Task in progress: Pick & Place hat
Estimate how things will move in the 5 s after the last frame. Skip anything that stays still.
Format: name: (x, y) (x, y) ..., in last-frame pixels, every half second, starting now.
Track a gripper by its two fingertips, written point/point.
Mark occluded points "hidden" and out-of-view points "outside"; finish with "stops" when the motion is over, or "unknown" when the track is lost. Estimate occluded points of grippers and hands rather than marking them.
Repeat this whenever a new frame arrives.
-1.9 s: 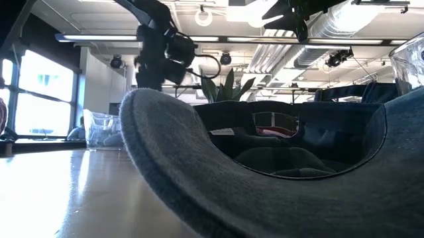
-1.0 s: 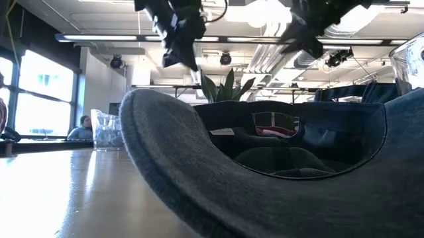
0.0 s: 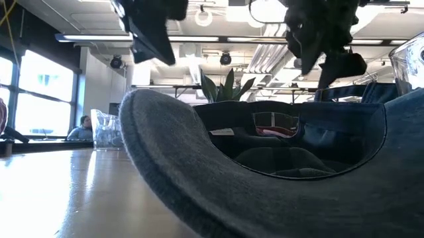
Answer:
maroon baseball cap: (276, 132) (271, 123) (266, 115) (247, 95) (230, 73) (227, 70) (227, 69) (226, 62) (224, 58) (223, 62) (223, 65)
robot's left gripper: (172, 61)/(172, 61) (174, 51)/(174, 51) (191, 46)/(191, 46) (179, 1)/(179, 1) (162, 51)/(162, 51) (180, 69)/(180, 69) (226, 48)/(226, 48) (185, 25)/(185, 25) (196, 33)/(196, 26) (195, 58)/(195, 55) (208, 38)/(204, 35)
robot's right gripper: (305, 77)/(320, 92) (339, 127)/(353, 132) (319, 140)/(320, 141) (257, 70)/(258, 71) (262, 88)/(262, 89) (263, 80)/(264, 80) (258, 71)/(259, 73) (257, 66)/(257, 68) (255, 63)/(255, 64) (256, 66)/(257, 68) (252, 64)/(252, 65)

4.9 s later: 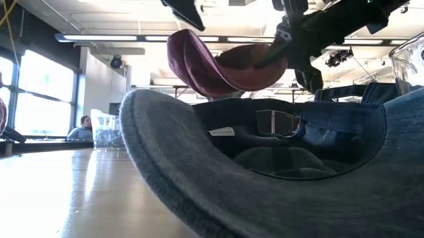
maroon baseball cap: (223, 64) (221, 68) (231, 72) (243, 94) (267, 119) (274, 126) (274, 125) (273, 124) (272, 127) (271, 131) (268, 130)
robot's left gripper: (204, 31)/(202, 27) (209, 64)/(207, 66) (210, 49)/(210, 49) (234, 50)/(234, 50) (251, 76)/(251, 76) (248, 60)/(256, 53) (205, 80)/(213, 78) (205, 92)/(207, 91) (206, 82)/(207, 80) (234, 93)/(235, 90) (209, 145)/(212, 143)
robot's right gripper: (254, 66)/(254, 68) (248, 59)/(249, 60) (249, 59)/(250, 60) (265, 125)/(267, 126) (309, 115)/(327, 128) (305, 89)/(317, 104) (267, 107)/(267, 108) (249, 120)/(249, 120) (270, 125)/(270, 125) (270, 98)/(270, 98) (275, 113)/(276, 113)

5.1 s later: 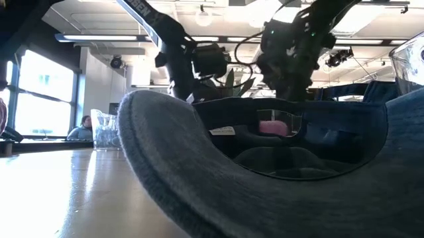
maroon baseball cap: (268, 130) (268, 131) (275, 127) (283, 121) (292, 106) (300, 90) (316, 74) (336, 62) (343, 76) (350, 97) (356, 103)
robot's left gripper: (199, 148)/(202, 147) (203, 120)/(205, 119) (197, 111)/(200, 110) (226, 102)/(231, 95) (259, 81)/(271, 64) (274, 85)/(289, 73) (297, 73)/(309, 60) (304, 49)/(315, 34) (305, 32)/(312, 19) (266, 51)/(271, 42) (249, 62)/(253, 56)
robot's right gripper: (275, 118)/(275, 118) (256, 114)/(263, 120) (254, 133)/(260, 139) (293, 111)/(294, 112) (297, 67)/(297, 67) (306, 37)/(306, 37) (321, 10)/(321, 10) outside (338, 21)/(338, 21) (335, 91)/(335, 91) (341, 90)/(349, 95)

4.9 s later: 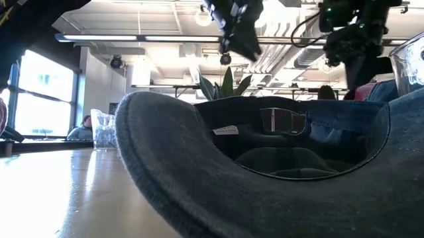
maroon baseball cap: (356, 103) (352, 104) (340, 101) (327, 98) (314, 95) (313, 84) (316, 77) (325, 79) (327, 79) (327, 80) (322, 85)
robot's left gripper: (254, 60)/(258, 53) (243, 77)/(247, 71) (228, 82)/(232, 78) (236, 60)/(241, 54) (271, 23)/(275, 17) (287, 75)/(296, 65) (292, 84)/(299, 75) (299, 65)/(299, 64) (299, 65)/(299, 65) (299, 65)/(299, 65) (299, 58)/(299, 58)
robot's right gripper: (350, 91)/(356, 94) (337, 119)/(349, 127) (371, 140)/(381, 147) (332, 102)/(332, 102) (318, 70)/(318, 70) (321, 48)/(321, 48) (327, 22)/(327, 23) (348, 40)/(349, 46) (334, 26)/(342, 51) (325, 47)/(332, 69) (331, 64)/(331, 75)

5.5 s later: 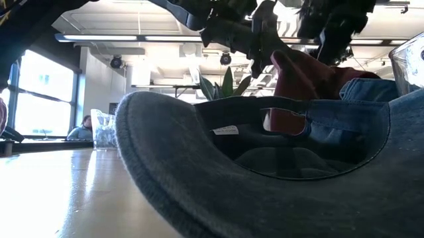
maroon baseball cap: (316, 91) (307, 100) (302, 107) (291, 119) (286, 127) (285, 131) hidden hidden hidden hidden hidden
robot's left gripper: (299, 57)/(299, 56) (288, 77)/(289, 76) (256, 117)/(270, 104) (244, 87)/(258, 80) (256, 91)/(270, 81) (279, 130)/(295, 121) (264, 139)/(279, 134) (274, 147)/(289, 141) (290, 128)/(290, 128) (272, 114)/(274, 113) (266, 134)/(281, 124)
robot's right gripper: (316, 69)/(307, 81) (310, 91)/(310, 91) (311, 93)/(311, 93) (304, 113)/(304, 113) (315, 121)/(316, 122) (318, 86)/(327, 93) (319, 72)/(324, 81) (322, 70)/(326, 80) (340, 69)/(340, 81) (331, 69)/(334, 80) (328, 69)/(333, 80)

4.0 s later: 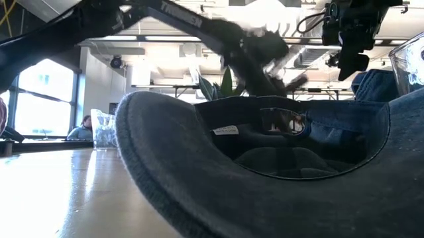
maroon baseball cap: hidden hidden hidden hidden (319, 99) (337, 58) (348, 40) (348, 38) stops
robot's left gripper: (290, 128)/(290, 128) (272, 114)/(274, 113) (266, 134)/(281, 124) (279, 143)/(283, 141) (291, 99)/(291, 99) (286, 58)/(286, 58) (288, 50)/(288, 50) (289, 48)/(289, 48) (290, 45)/(290, 45) (288, 48)/(288, 48) (285, 52)/(285, 52)
robot's right gripper: (340, 69)/(340, 81) (331, 69)/(334, 80) (328, 69)/(333, 80) (328, 69)/(333, 80) (349, 51)/(356, 64) (343, 8)/(342, 23) (351, 25)/(336, 30) (329, 42)/(312, 39) (325, 47)/(323, 46) (316, 38)/(315, 38) (316, 21)/(310, 25)

